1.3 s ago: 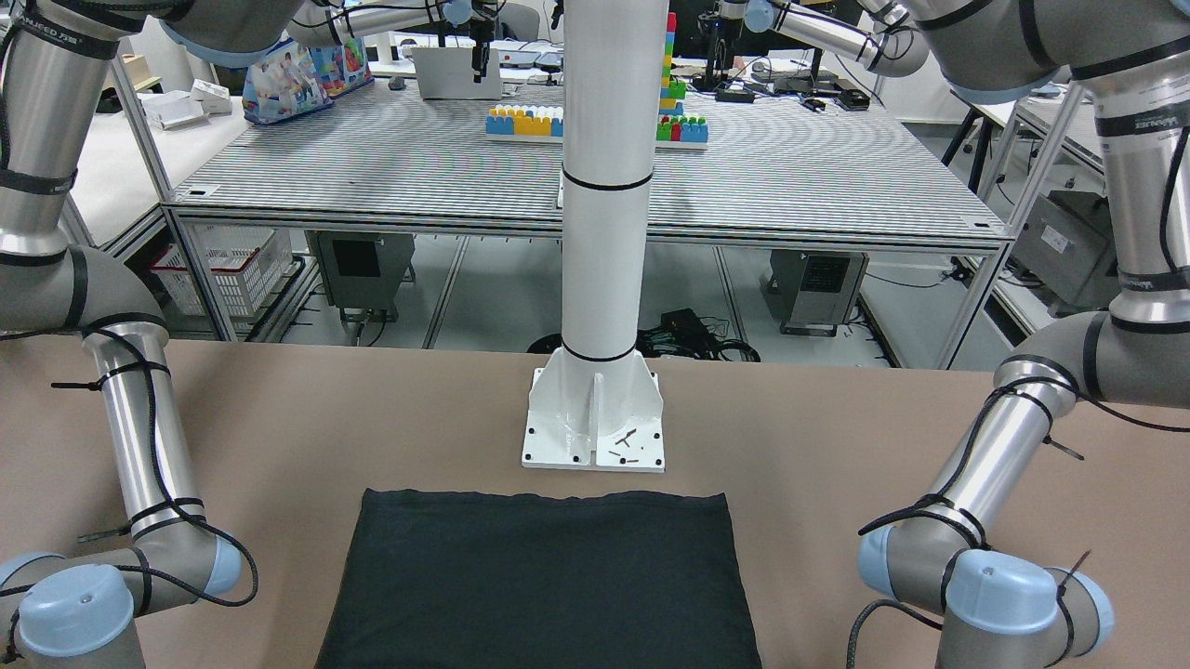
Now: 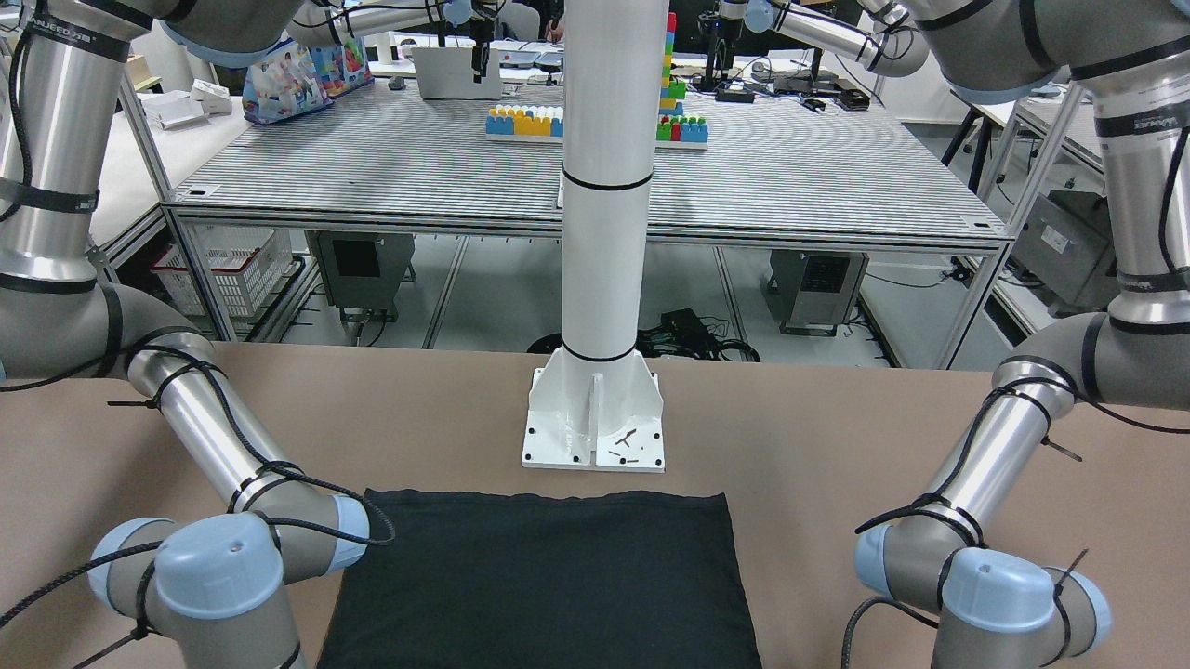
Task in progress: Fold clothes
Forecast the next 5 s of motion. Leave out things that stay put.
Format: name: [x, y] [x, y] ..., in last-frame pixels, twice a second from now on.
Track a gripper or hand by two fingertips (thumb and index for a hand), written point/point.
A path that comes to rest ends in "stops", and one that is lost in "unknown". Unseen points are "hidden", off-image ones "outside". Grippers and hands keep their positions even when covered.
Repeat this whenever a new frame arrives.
human hand: outside outside outside outside outside outside [523, 45]/[528, 54] [546, 76]/[539, 83] [554, 86]/[547, 94] [559, 90]/[554, 99] [563, 95]/[561, 104]

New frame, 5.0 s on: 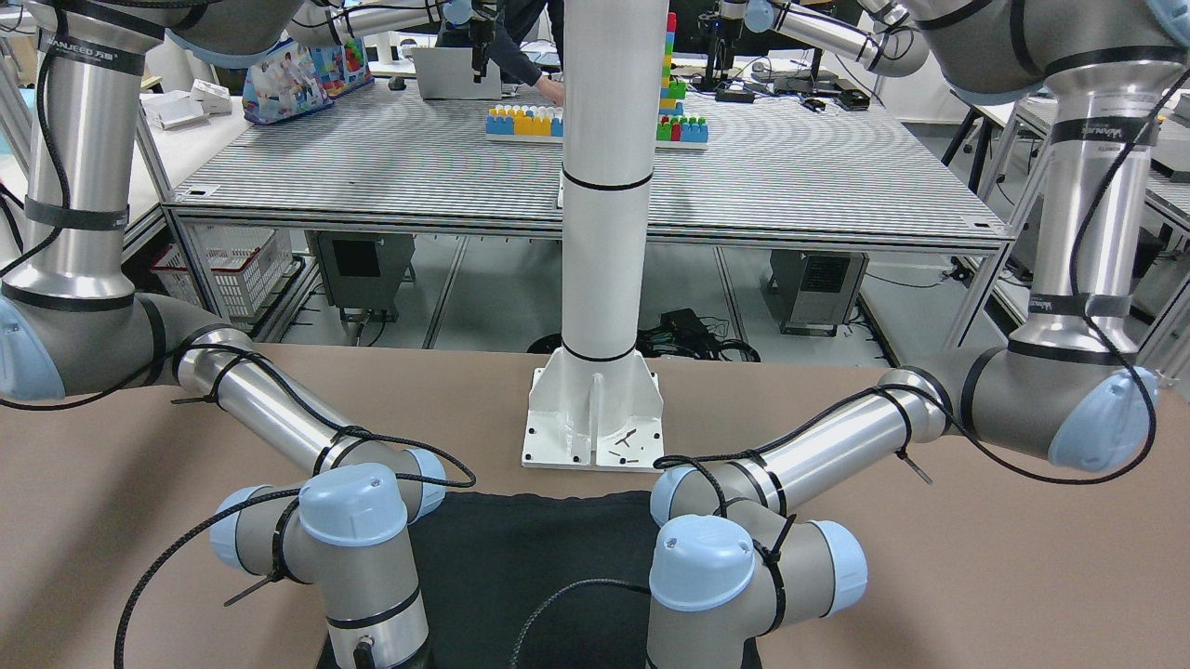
left gripper: outside outside outside outside outside [369, 592]/[307, 604] [355, 540]/[307, 553] [363, 527]/[328, 538] [370, 514]/[348, 522] [377, 501]/[369, 507] [382, 498]/[375, 503]
right gripper: outside outside outside outside outside [689, 593]/[757, 616] [703, 531]/[764, 556] [703, 531]/[765, 556] [704, 531]/[765, 556] [705, 531]/[766, 556] [703, 519]/[761, 539]

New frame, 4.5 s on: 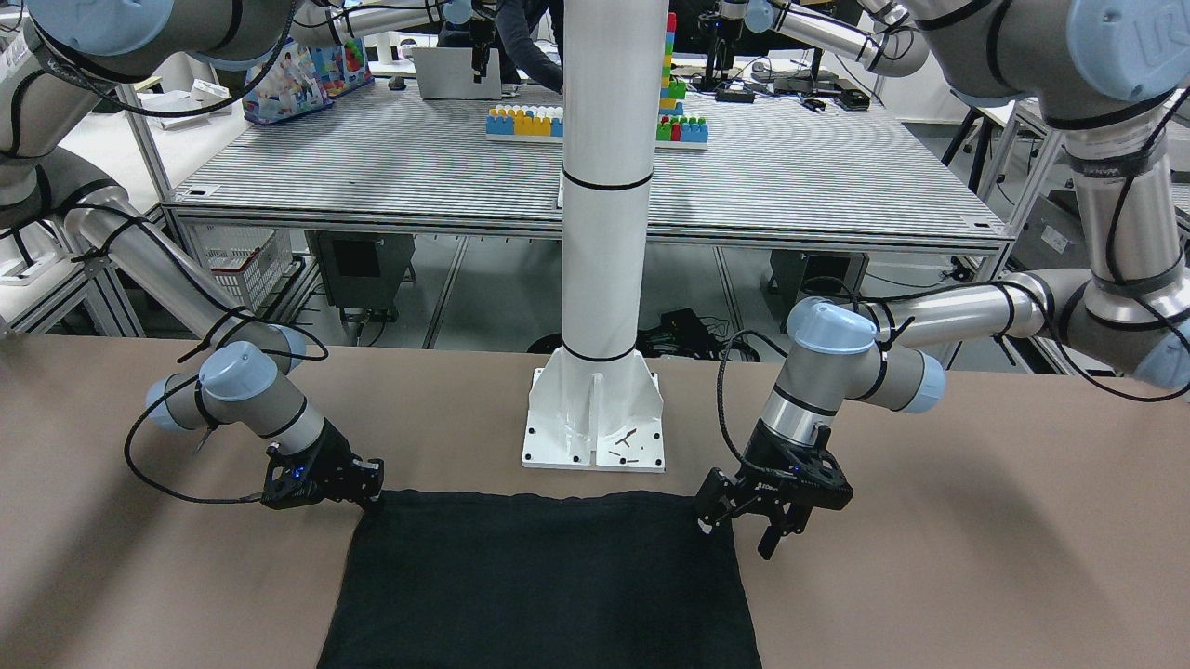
black T-shirt: [543, 585] [543, 585] [543, 585] [543, 585] [543, 585] [543, 585] [545, 576] [548, 563] [537, 537] [534, 547] [533, 563]
left gripper: [377, 500]/[370, 505] [382, 497]/[375, 503] [387, 495]/[381, 501] [392, 493]/[386, 498] [392, 492]/[387, 498] [392, 492]/[387, 498] [385, 470]/[379, 475] [375, 440]/[370, 445] [362, 389]/[358, 396] [349, 419]/[345, 427] [337, 460]/[332, 468]
right gripper: [705, 531]/[766, 556] [703, 518]/[761, 538] [701, 504]/[755, 521] [699, 490]/[750, 504] [695, 496]/[747, 507] [707, 501]/[733, 509] [716, 476]/[729, 483] [722, 442]/[729, 448] [705, 392]/[711, 398] [718, 419]/[724, 425] [735, 455]/[741, 462]

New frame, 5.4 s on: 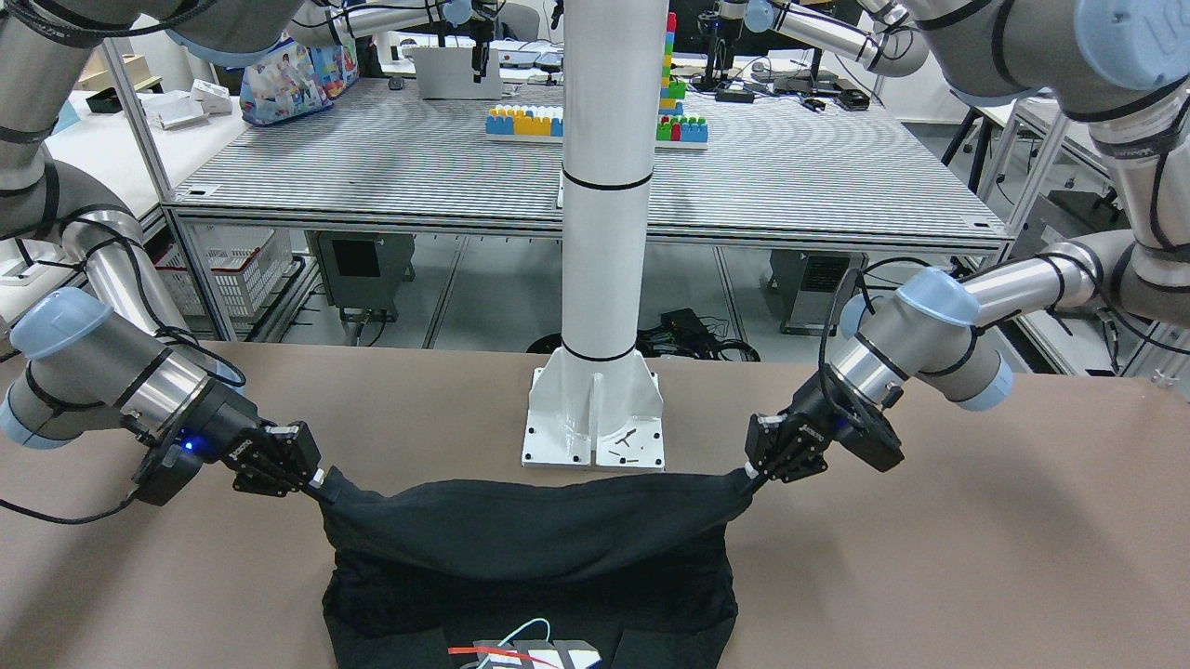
black T-shirt: [532, 574] [529, 596] [527, 617] [524, 636] stops
left gripper: [327, 491]/[322, 498] outside outside outside outside outside outside outside outside [312, 650]/[257, 658] [343, 639]/[289, 648]
right gripper: [747, 481]/[753, 489] [760, 547]/[766, 552] [772, 612]/[779, 615] [781, 667]/[788, 667] [767, 667]/[775, 667] [757, 667]/[772, 667] [760, 667]/[804, 667] [762, 667]/[822, 667] [767, 667]/[830, 667] [775, 667]/[838, 667] [777, 667]/[840, 667]

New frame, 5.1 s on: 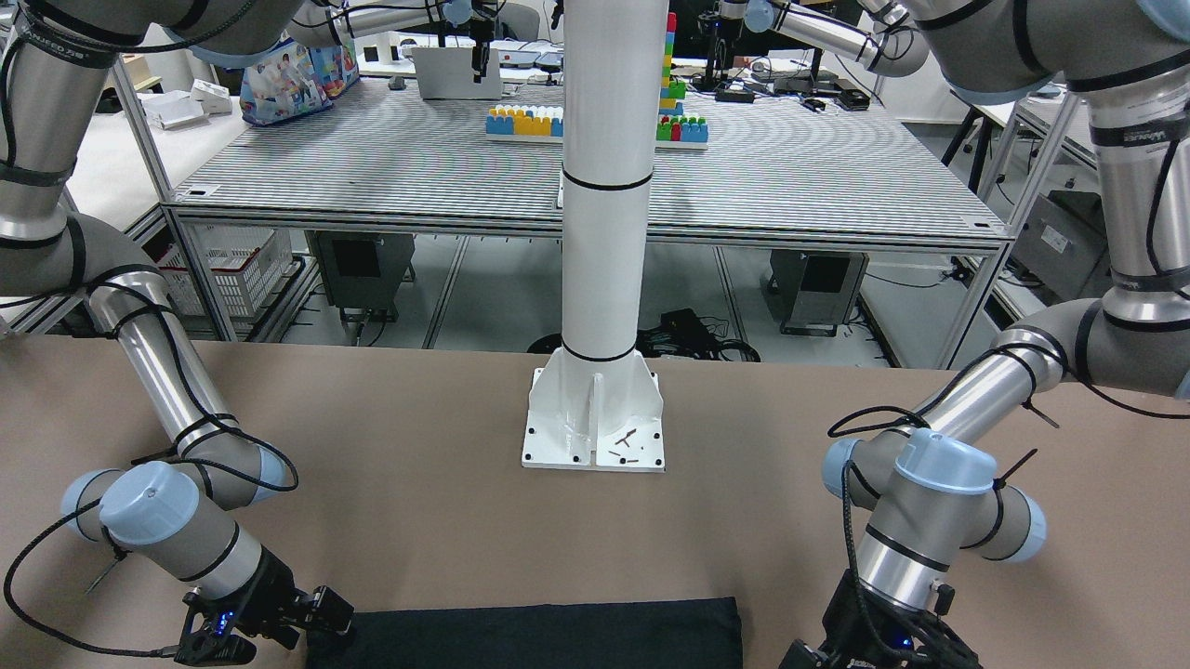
black T-shirt: [523, 639] [521, 635] [520, 631] [519, 627] [524, 611] [530, 595] stops
left gripper: [351, 636]/[297, 645] [365, 607]/[327, 616] [379, 579]/[356, 587] [393, 551]/[386, 559] [445, 507]/[420, 517] [501, 461]/[455, 474] [473, 493]/[425, 508] [451, 520]/[401, 535] [432, 545]/[379, 561] [419, 560]/[365, 577] [416, 562]/[364, 579]
right gripper: [777, 667]/[840, 667] [776, 667]/[839, 667] [775, 667]/[838, 667] [774, 667]/[837, 667] [771, 667]/[834, 667] [768, 667]/[831, 667] [773, 657]/[833, 667] [764, 656]/[824, 667] [753, 658]/[812, 667] [749, 658]/[797, 667] [757, 654]/[778, 661]

